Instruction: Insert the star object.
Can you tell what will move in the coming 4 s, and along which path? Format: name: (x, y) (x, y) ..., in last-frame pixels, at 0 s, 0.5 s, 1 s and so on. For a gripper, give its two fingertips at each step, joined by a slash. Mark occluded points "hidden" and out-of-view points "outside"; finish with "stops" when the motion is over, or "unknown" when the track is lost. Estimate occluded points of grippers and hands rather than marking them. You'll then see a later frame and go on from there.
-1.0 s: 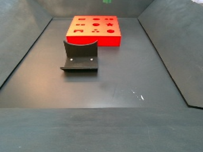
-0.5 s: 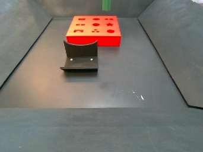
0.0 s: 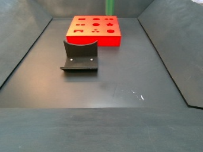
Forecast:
green star-shaped peg: (110, 7) (109, 8) (108, 9) (108, 10) (109, 11) (110, 12) (111, 12) (112, 12) (113, 14)
robot gripper: outside outside outside outside outside outside outside (108, 2)/(115, 1) (108, 9)/(115, 8)

